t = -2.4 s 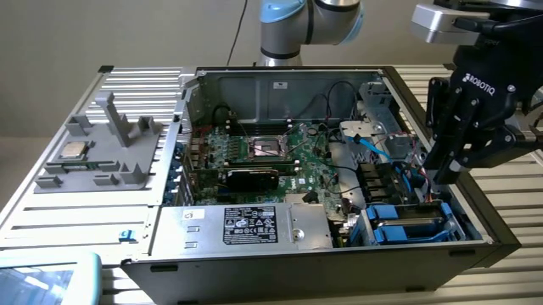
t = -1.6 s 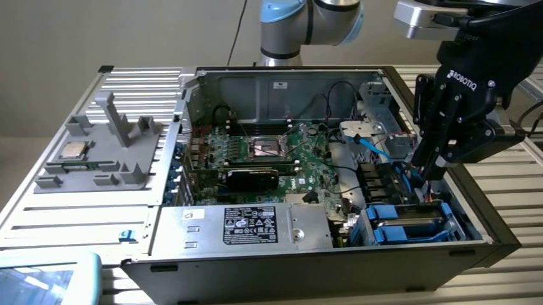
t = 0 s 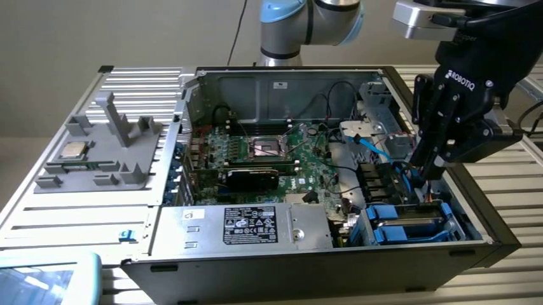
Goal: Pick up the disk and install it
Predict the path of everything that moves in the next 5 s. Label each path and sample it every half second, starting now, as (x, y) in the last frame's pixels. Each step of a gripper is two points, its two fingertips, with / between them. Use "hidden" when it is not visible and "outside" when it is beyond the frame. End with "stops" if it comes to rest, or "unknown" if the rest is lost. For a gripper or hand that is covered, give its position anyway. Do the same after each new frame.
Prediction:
gripper: (420, 164)/(429, 176) (418, 165)/(427, 176) (414, 164)/(423, 176) (414, 167)/(423, 178) (415, 170)/(423, 181) (413, 172)/(421, 183) (411, 171)/(419, 183) stops

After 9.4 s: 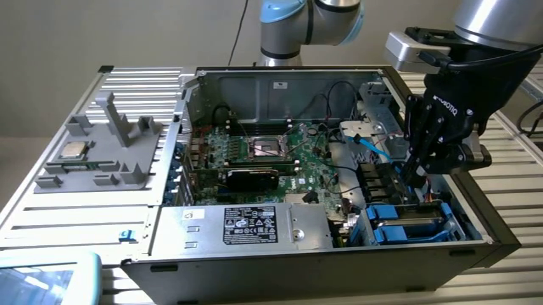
gripper: (410, 178)/(412, 181) (410, 178)/(412, 181) (410, 178)/(412, 182) (410, 179)/(412, 183) (410, 181)/(412, 185) (409, 186)/(411, 189) (409, 188)/(411, 192) (409, 191)/(410, 194) (408, 195)/(410, 199) (407, 199)/(409, 203) (406, 200)/(408, 204)

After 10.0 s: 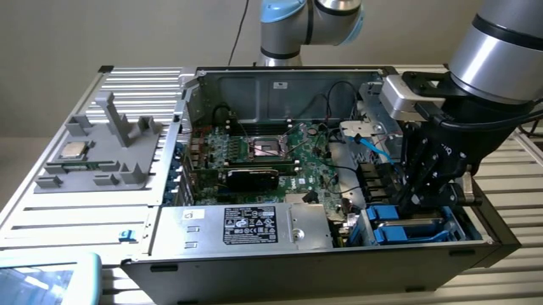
gripper: (406, 202)/(408, 206) (406, 203)/(408, 207) (406, 203)/(407, 207) (405, 202)/(408, 208) (408, 196)/(413, 205) (416, 189)/(421, 198) (422, 186)/(427, 195) stops

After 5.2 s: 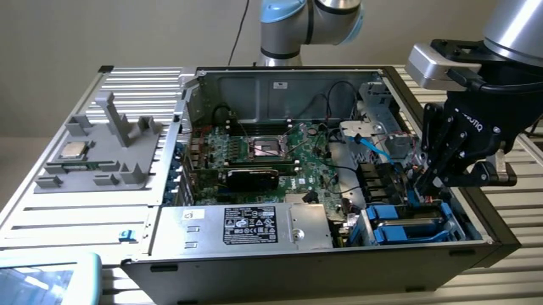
gripper: (426, 188)/(427, 191) (427, 189)/(427, 190) (427, 190)/(427, 190) (428, 189)/(428, 189) (427, 187)/(427, 187) (424, 183)/(425, 183) (422, 179)/(422, 179) (422, 178)/(422, 178) (424, 178)/(424, 179) stops

